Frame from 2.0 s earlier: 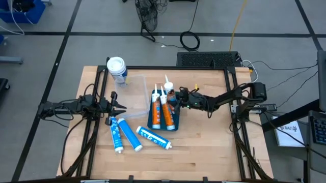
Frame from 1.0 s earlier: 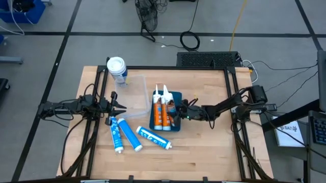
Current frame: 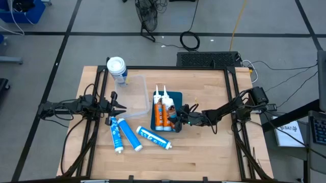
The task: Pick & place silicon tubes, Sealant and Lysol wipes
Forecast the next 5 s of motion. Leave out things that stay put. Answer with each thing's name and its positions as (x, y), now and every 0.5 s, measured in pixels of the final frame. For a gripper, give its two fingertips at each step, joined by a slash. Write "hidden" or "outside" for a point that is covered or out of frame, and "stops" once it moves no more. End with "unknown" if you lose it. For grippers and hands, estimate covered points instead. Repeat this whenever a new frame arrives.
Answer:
orange sealant tube: (171, 110) (169, 110) (174, 110) (175, 111) (174, 111) (174, 111) (180, 112) (190, 112) (193, 111) stops
orange sealant tube: (166, 111) (165, 111) (165, 110) (165, 111) (166, 111) (166, 111) (171, 112) (181, 113) (185, 112) stops
orange sealant tube: (158, 110) (157, 110) (157, 110) (157, 110) (157, 110) (157, 110) (163, 111) (173, 113) (176, 112) stops
dark teal tray: (167, 111) (167, 111) (166, 111) (166, 112) (166, 112) (166, 112) (173, 112) (184, 113) (187, 113) stops
robot's right gripper: (167, 116)/(170, 111) (167, 116)/(171, 109) (166, 111)/(171, 103) (169, 104)/(174, 96) (169, 113)/(172, 105) (176, 114)/(176, 114) (181, 114)/(181, 114) (194, 114)/(194, 114) (198, 114)/(198, 114) (202, 103)/(202, 103) (196, 100)/(196, 100)

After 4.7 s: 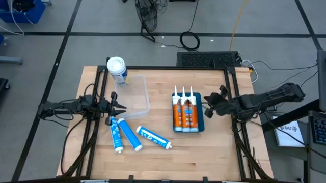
robot's left gripper: (127, 108)/(127, 111) (127, 108)/(127, 111) (127, 108)/(127, 111) (127, 107)/(127, 109) (127, 106)/(126, 109) (127, 106)/(126, 109) (124, 106)/(123, 108) (134, 125)/(134, 127) (118, 147)/(119, 148) (116, 142)/(123, 142) (114, 141)/(121, 140)
robot's right gripper: (205, 95)/(205, 95) (196, 99)/(196, 99) (199, 102)/(199, 102) (204, 94)/(204, 94) (207, 89)/(207, 89) stops

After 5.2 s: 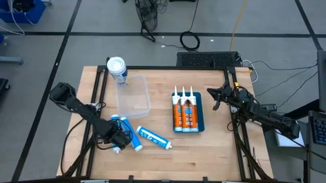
blue silicone tube: (116, 133) (118, 131) (118, 131) (118, 131) (118, 130) (119, 129) (121, 123) (125, 108) (130, 93) (133, 88) (135, 90)
clear plastic container: (133, 96) (135, 96) (136, 95) (136, 95) (137, 95) (138, 94) stops
robot's left gripper: (114, 140)/(121, 139) (115, 137)/(122, 137) (116, 137)/(123, 137) (116, 136)/(124, 137) (117, 135)/(124, 136) (116, 138)/(123, 140) (115, 130)/(122, 132) (119, 123)/(126, 125) (127, 101)/(134, 102) (133, 86)/(141, 87) (135, 92)/(141, 92)

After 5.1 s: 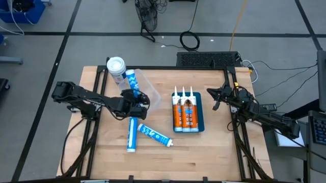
blue silicone tube: (135, 90) (139, 92) (146, 99) stops
robot's left gripper: (136, 93)/(142, 93) (137, 95)/(144, 95) (144, 92)/(151, 94) (152, 106)/(158, 112) (151, 116)/(154, 125) (149, 122)/(153, 129) (135, 131)/(142, 135) (129, 128)/(137, 131) (128, 128)/(136, 130) (132, 131)/(139, 132) (122, 135)/(130, 137)

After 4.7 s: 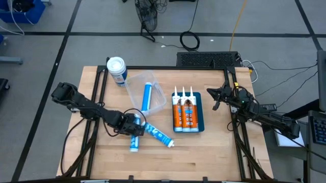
blue silicone tube: (135, 132) (126, 131) (123, 131) stops
blue silicone tube: (158, 135) (160, 130) (162, 128) stops
robot's left gripper: (130, 132)/(137, 134) (118, 136)/(126, 138) (121, 129)/(129, 131) (120, 124)/(127, 127) (118, 128)/(126, 130) (120, 135)/(127, 137) (124, 130)/(131, 132) (122, 129)/(129, 130) stops

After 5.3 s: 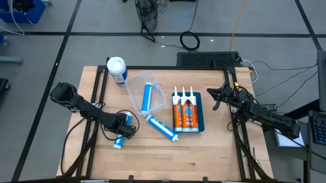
blue silicone tube: (123, 130) (123, 130) (127, 126) (130, 122) (136, 114) (143, 103) (149, 93) (151, 92) (152, 94) stops
blue silicone tube: (162, 128) (162, 128) (162, 128) (162, 128) (162, 128) (162, 128) (162, 128) (162, 130) (161, 132) (161, 134) (160, 135)
robot's left gripper: (120, 130)/(127, 132) (120, 130)/(127, 132) (120, 131)/(126, 133) (127, 124)/(133, 127) (137, 98)/(143, 102) (141, 78)/(148, 79) (149, 89)/(155, 90) (147, 94)/(157, 97) (150, 96)/(159, 101) (170, 123)/(172, 134) (169, 123)/(170, 137)

